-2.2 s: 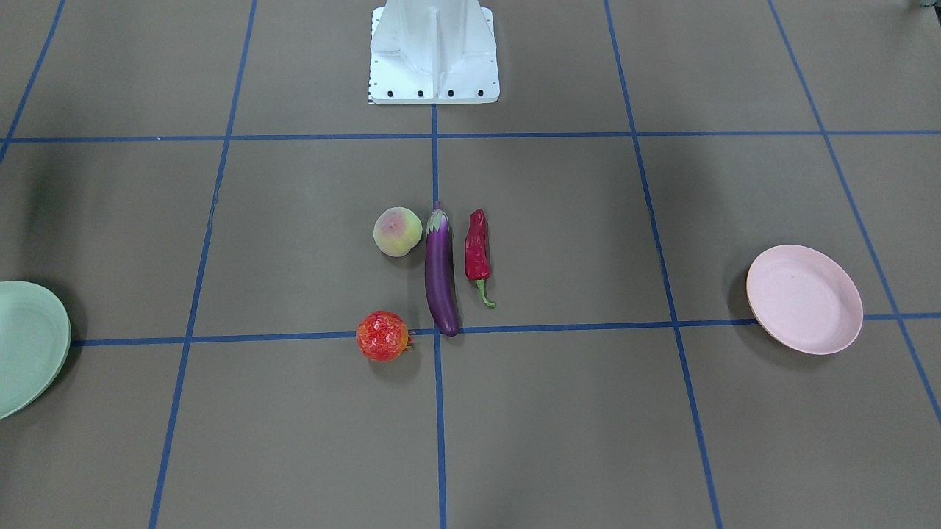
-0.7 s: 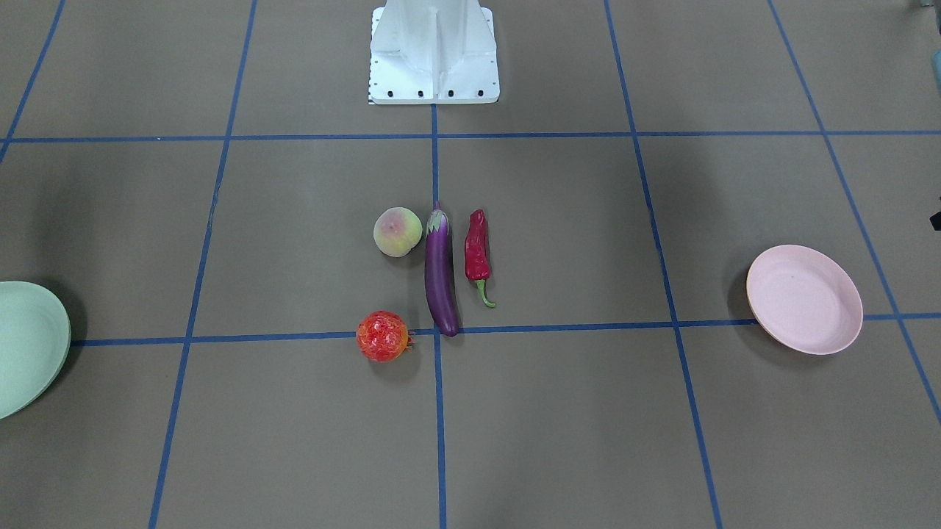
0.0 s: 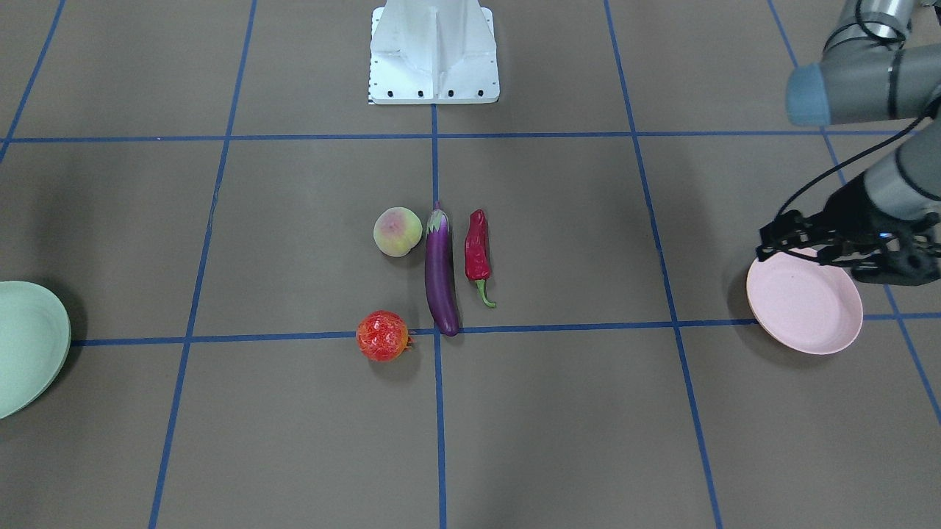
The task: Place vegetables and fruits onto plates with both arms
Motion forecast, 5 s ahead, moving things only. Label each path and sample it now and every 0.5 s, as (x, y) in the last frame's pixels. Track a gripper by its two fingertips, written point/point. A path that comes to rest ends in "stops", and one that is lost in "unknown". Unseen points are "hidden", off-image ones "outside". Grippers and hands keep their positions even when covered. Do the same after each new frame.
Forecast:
red chili pepper: (478, 256) (478, 256) (478, 256) (478, 256) (478, 256) (478, 256) (488, 259) (534, 276) (656, 287) (798, 296) (844, 302)
robot's left gripper: (815, 261)/(759, 257) (657, 252)/(603, 242) (549, 250)/(497, 239) (514, 249)/(465, 238) (507, 245)/(462, 235) (500, 242)/(463, 236) (489, 241)/(474, 239) (556, 264)/(540, 263) (744, 291)/(729, 290) (839, 285)/(824, 285) (856, 287)/(839, 289)

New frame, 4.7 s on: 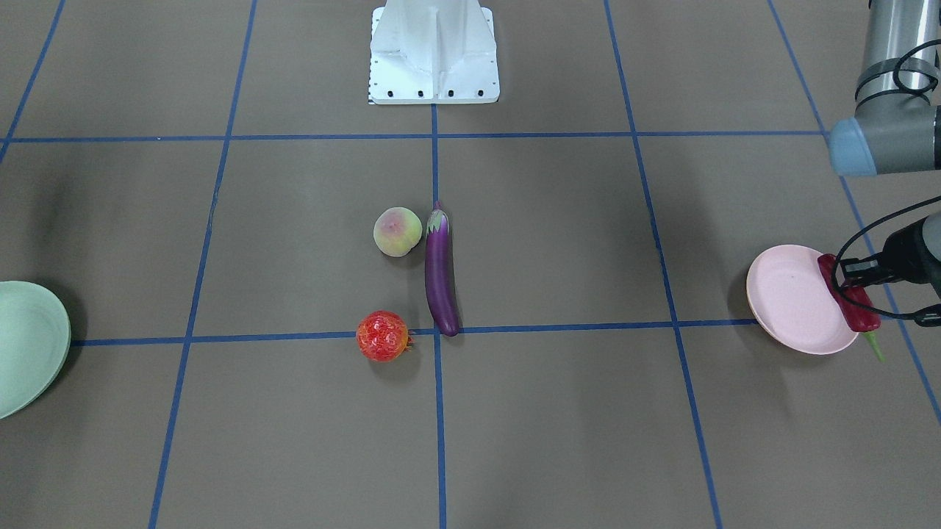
red chili pepper: (851, 300) (840, 303) (829, 307) (819, 310) stops
red pomegranate: (384, 336) (384, 336) (384, 336) (384, 336) (384, 336) (384, 336) (384, 336) (368, 344) (338, 358) (307, 372) hidden
robot's left gripper: (849, 286)/(834, 287) (863, 286)/(833, 289) (860, 278)/(806, 280) (793, 260)/(740, 262) (722, 248)/(671, 250) (692, 241)/(640, 243) (674, 242)/(622, 244) (671, 243)/(619, 246) (655, 243)/(602, 246) (564, 240)/(511, 243) (488, 262)/(435, 260)
robot's right gripper: outside outside (41, 270)/outside (173, 268)/(114, 282) (280, 282)/(219, 286) (358, 337)/(306, 328) (389, 350)/(342, 333) (398, 342)/(353, 325) (401, 342)/(357, 326) (370, 360)/(333, 345) (162, 415)/(123, 398)

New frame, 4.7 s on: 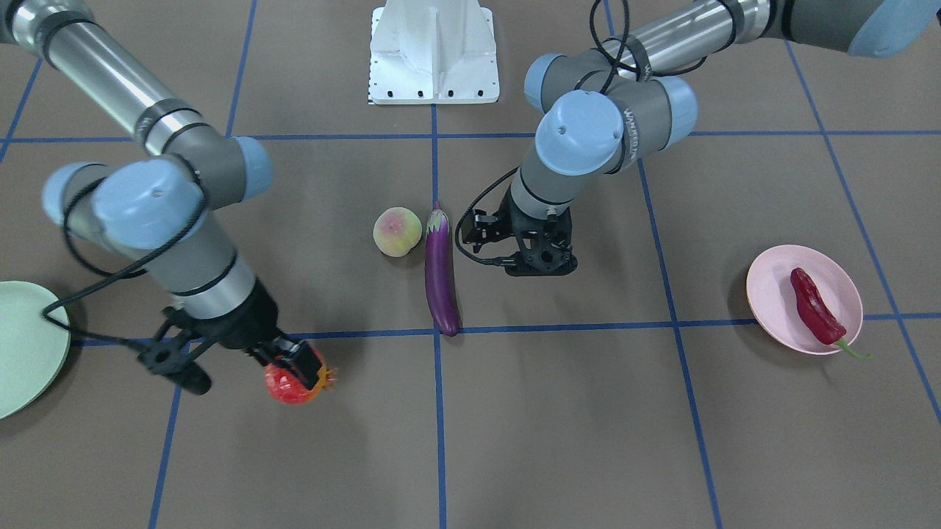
purple eggplant: (440, 272) (440, 272) (440, 272) (490, 273) (596, 276) (702, 279) (771, 286) (806, 294) (802, 293) stops
red pomegranate: (296, 378) hidden hidden hidden hidden hidden hidden (2, 310) stops
robot's left gripper: (533, 247)/(479, 247) (472, 264)/(421, 261) (452, 274)/(405, 271) (441, 279)/(413, 278) (513, 294)/(493, 294) (697, 287)/(679, 286) (792, 284)/(776, 285) (826, 296)/(796, 299) (831, 302)/(778, 307) stops
robot's right gripper: (313, 383)/(276, 366) (90, 418)/(51, 401) outside outside outside (36, 339)/outside (169, 319)/(124, 307) (265, 271)/(223, 259) (328, 228)/(288, 217) (395, 216)/(361, 200) (408, 229)/(381, 208)

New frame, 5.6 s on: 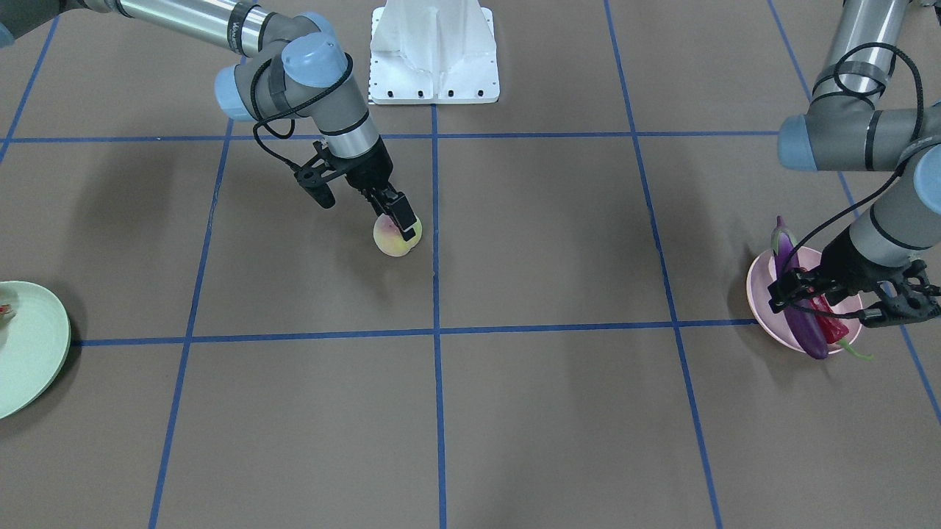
yellow-pink peach: (397, 232) (321, 268) (215, 304) (87, 342) (10, 365) stops
robot's left gripper: (827, 304)/(774, 309) (824, 302)/(771, 309) (822, 302)/(769, 308) (820, 302)/(768, 308) (819, 301)/(766, 307) (828, 300)/(773, 301) (916, 295)/(853, 287) outside/(927, 264) stops
robot's right gripper: (411, 237)/(385, 215) (375, 258)/(353, 237) (170, 337)/(143, 314) (39, 367)/(4, 349) (13, 366)/outside outside outside outside outside outside outside

